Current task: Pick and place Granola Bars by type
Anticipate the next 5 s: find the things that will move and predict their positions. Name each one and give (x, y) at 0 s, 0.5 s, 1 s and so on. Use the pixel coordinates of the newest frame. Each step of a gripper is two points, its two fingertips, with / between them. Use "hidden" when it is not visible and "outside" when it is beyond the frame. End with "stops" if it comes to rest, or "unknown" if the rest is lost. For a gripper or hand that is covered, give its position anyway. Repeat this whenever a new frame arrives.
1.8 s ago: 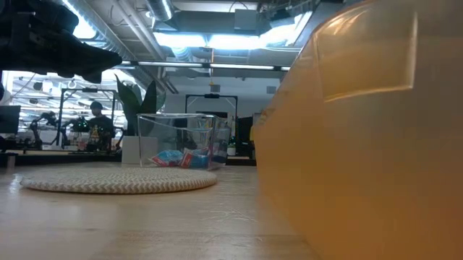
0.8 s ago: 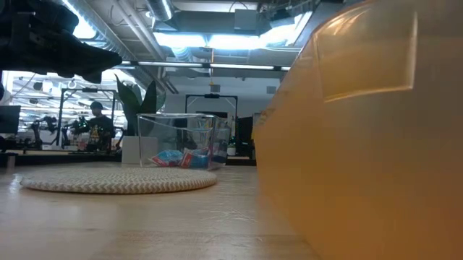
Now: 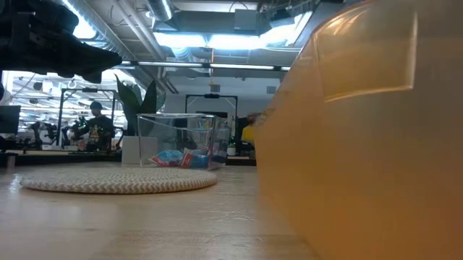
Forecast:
robot's right gripper: outside outside outside/(327, 0) (315, 95)/(313, 99) (306, 150)/(303, 150) (300, 177)/(298, 176) (300, 181)/(300, 180) (303, 182)/(303, 181) (309, 182)/(309, 179) (318, 126)/(315, 127) (362, 51)/(352, 62)

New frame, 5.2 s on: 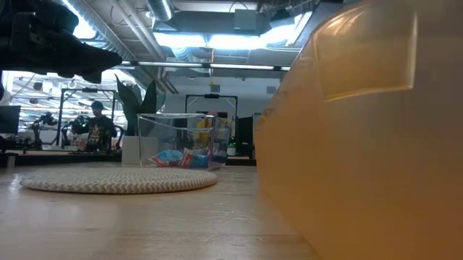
robot's right gripper: (381, 10)/(369, 27) outside outside outside outside outside outside outside outside outside outside

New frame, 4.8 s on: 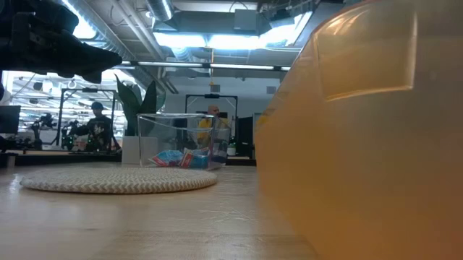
robot's right gripper: outside outside outside outside outside (344, 23)/(328, 33) (355, 111)/(336, 115) (361, 138)/(343, 141) (338, 129)/(326, 135) (327, 131)/(319, 138) (337, 91)/(326, 111)

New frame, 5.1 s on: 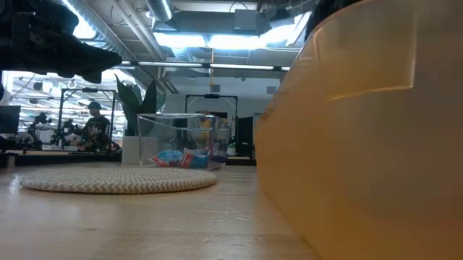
blue granola bar: hidden hidden hidden hidden hidden hidden hidden hidden hidden (259, 57) (279, 36)
robot's right gripper: (342, 68)/(329, 90) (347, 39)/(328, 48) (316, 81)/(298, 88) (329, 127)/(307, 131) (334, 146)/(309, 149) (345, 165)/(319, 167) (340, 180)/(316, 179) (333, 180)/(325, 180) (307, 145)/(303, 145) (277, 80)/(274, 81) (303, 41)/(300, 44)

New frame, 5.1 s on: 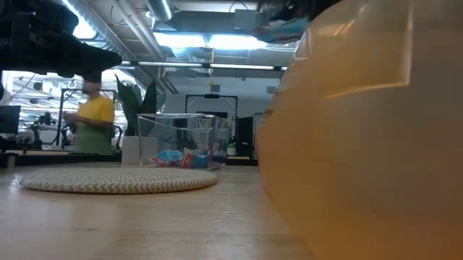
blue granola bar: (284, 30) (281, 1) hidden hidden hidden hidden hidden hidden hidden hidden hidden
robot's right gripper: (315, 36)/(312, 39) outside (408, 58)/(400, 63) outside outside outside (354, 62)/(318, 67) (276, 25)/(272, 30) (343, 38)/(329, 54) (391, 43)/(367, 59) (381, 59)/(363, 71)

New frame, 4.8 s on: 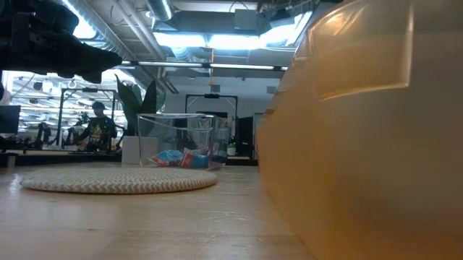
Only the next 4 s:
robot's right gripper: (389, 55)/(367, 68) (381, 59)/(363, 72) stops

